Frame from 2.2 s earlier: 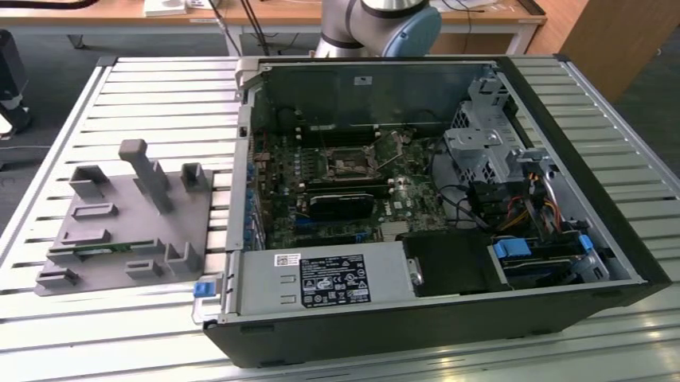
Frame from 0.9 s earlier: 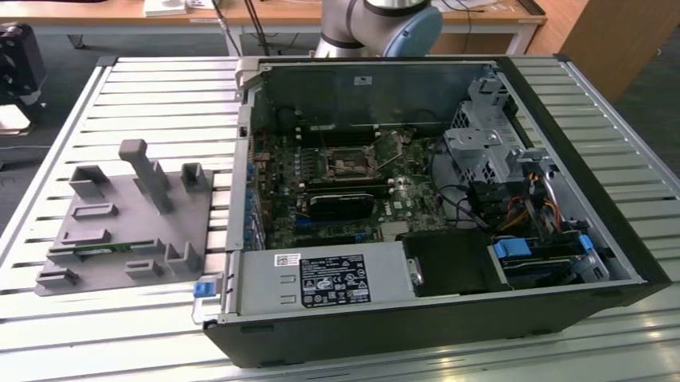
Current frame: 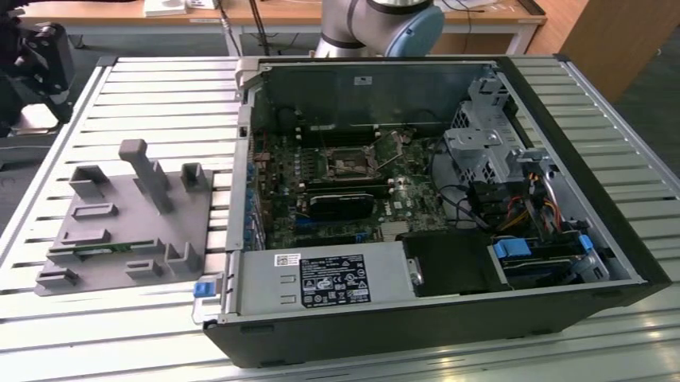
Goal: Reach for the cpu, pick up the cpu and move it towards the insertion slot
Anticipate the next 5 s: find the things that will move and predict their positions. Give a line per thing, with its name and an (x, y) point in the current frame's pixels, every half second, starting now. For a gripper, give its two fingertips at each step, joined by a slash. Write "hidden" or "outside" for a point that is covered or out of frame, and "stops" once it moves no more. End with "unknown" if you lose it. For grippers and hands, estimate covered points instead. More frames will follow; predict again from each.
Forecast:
square silver CPU: (35, 118) (45, 116) (57, 115) (70, 114) (88, 112) (106, 111) (123, 109) (136, 106) (147, 103) (156, 101) (165, 99)
gripper: (69, 114)/(24, 116) (82, 113)/(38, 116) (84, 109)/(39, 112) (103, 109)/(59, 111) (125, 108)/(82, 110) (141, 107)/(99, 109) (154, 104)/(112, 106) (165, 101)/(124, 103) (174, 98)/(133, 100) (182, 96)/(142, 98) (188, 94)/(148, 96)

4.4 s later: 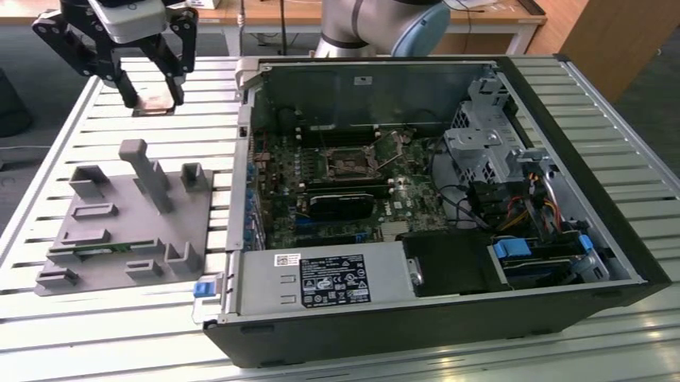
square silver CPU: (154, 102) (163, 100) (172, 97) (181, 95) (195, 94) (211, 93) (227, 92) (243, 91) (257, 89) (271, 88) (284, 86)
gripper: (180, 97)/(140, 99) (187, 95)/(147, 97) (196, 93)/(156, 95) (207, 90)/(168, 92) (220, 89)/(182, 91) (236, 88)/(198, 90) (252, 87)/(214, 89) (266, 87)/(230, 89) (280, 86)/(243, 88) (292, 84)/(257, 86) (305, 82)/(270, 84)

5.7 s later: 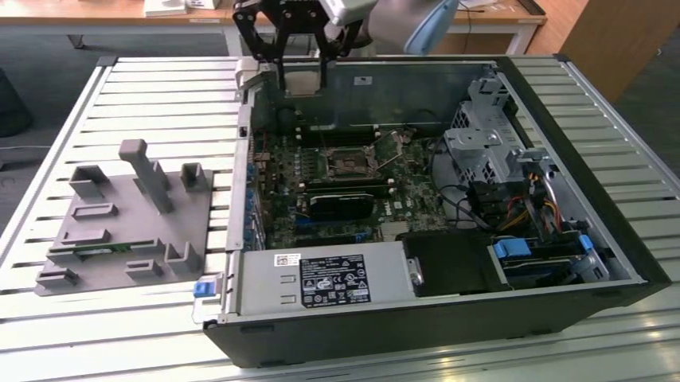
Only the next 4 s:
square silver CPU: (302, 84) (314, 82) (324, 80) (331, 77) (338, 75) (346, 73) (356, 73) (363, 73) (368, 72)
gripper: (322, 80)/(288, 82) (334, 78)/(300, 80) (343, 76)/(310, 77) (348, 72)/(316, 74) (354, 71)/(322, 72) (363, 70)/(331, 72) (373, 70)/(341, 71) (382, 70)/(351, 71) (385, 70)/(353, 71)

